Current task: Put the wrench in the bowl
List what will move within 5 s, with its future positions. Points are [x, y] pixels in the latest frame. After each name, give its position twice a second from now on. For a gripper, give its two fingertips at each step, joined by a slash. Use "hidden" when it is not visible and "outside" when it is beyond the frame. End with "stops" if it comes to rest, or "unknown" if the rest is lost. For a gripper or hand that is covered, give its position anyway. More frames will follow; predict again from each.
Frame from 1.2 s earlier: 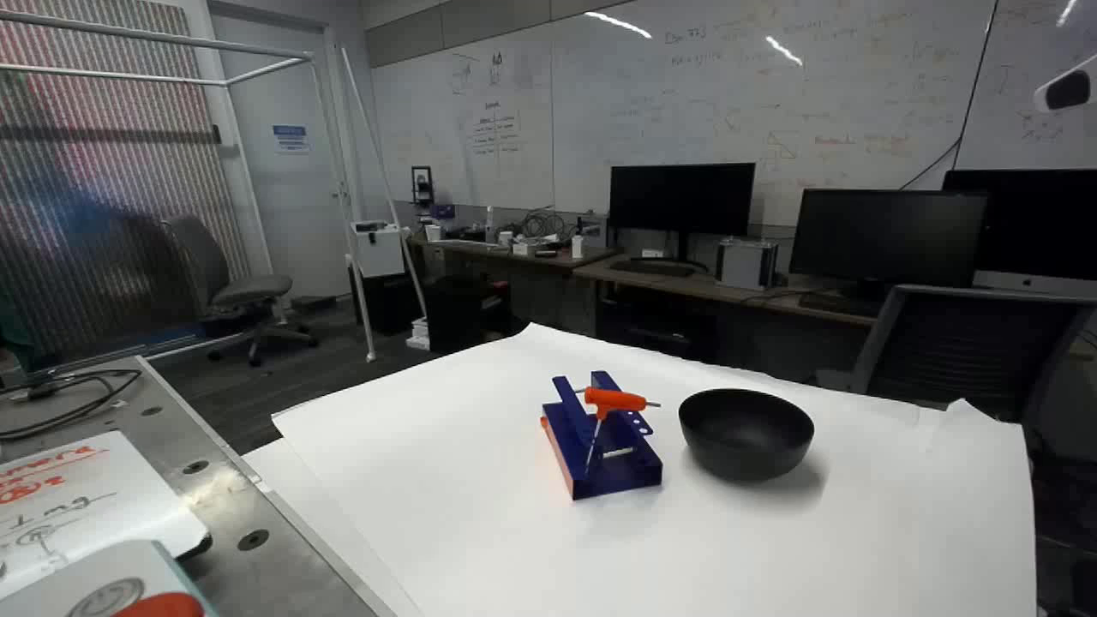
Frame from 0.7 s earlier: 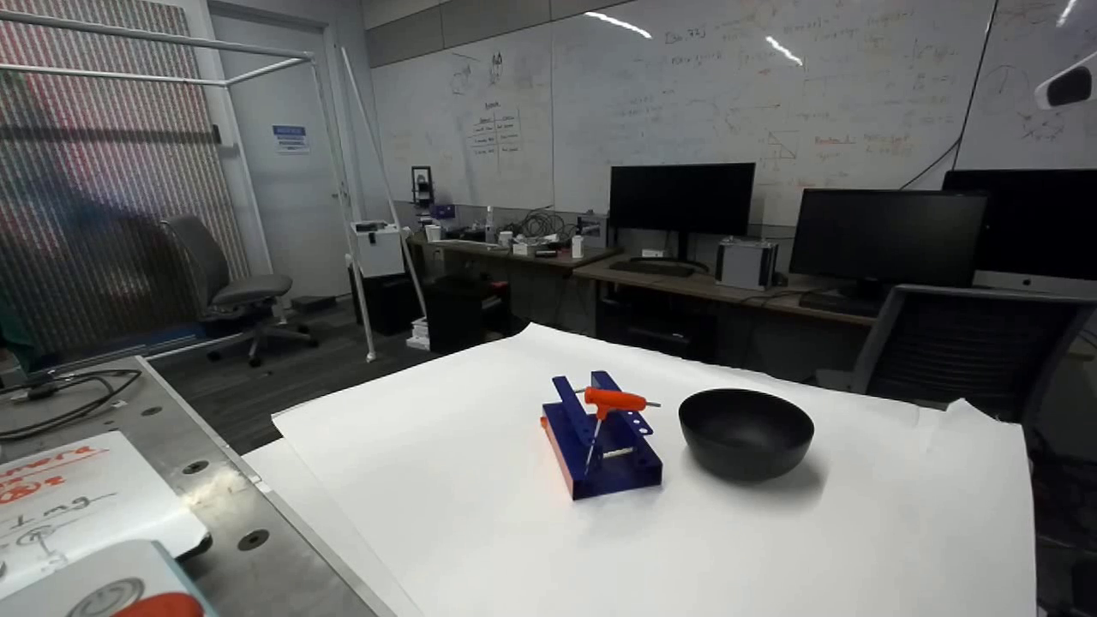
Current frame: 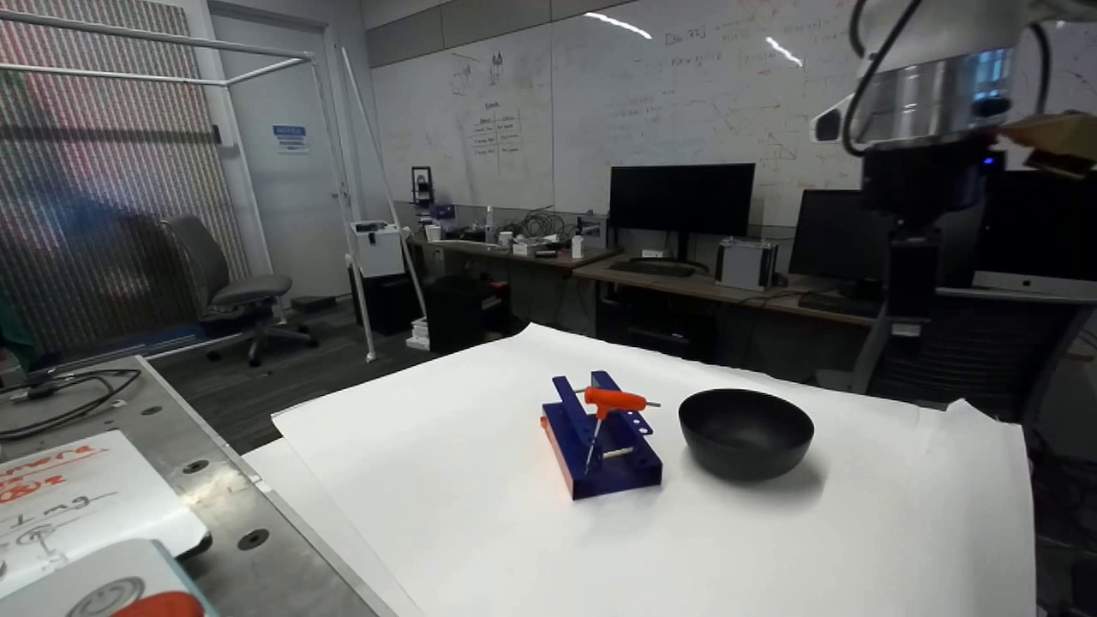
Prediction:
orange T-handle wrench: [610, 411] [610, 411] [610, 411] [610, 411] [610, 412] [608, 411] [610, 388] [620, 342] [662, 310] [717, 329] [748, 363]
gripper: [908, 317]/[909, 357] [743, 345]/[732, 383] [672, 382]/[658, 421] [630, 403]/[613, 440] [611, 413]/[594, 445] [614, 424]/[609, 434] [620, 412]/[618, 416] [633, 358]/[631, 362] [673, 315]/[671, 318] [735, 340]/[732, 343] [770, 376]/[767, 379]

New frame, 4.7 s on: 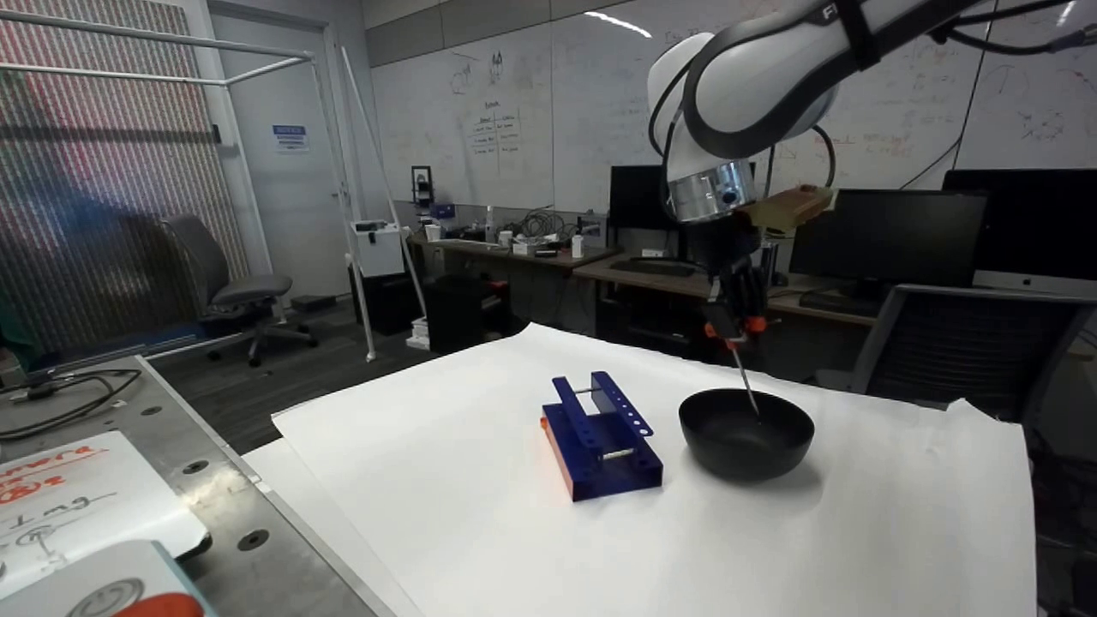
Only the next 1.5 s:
orange T-handle wrench: [735, 339] [755, 375] [757, 396] [730, 419]
gripper: [751, 352]/[749, 355] [773, 387]/[770, 391] [777, 419]/[774, 423] [781, 428]/[769, 440]

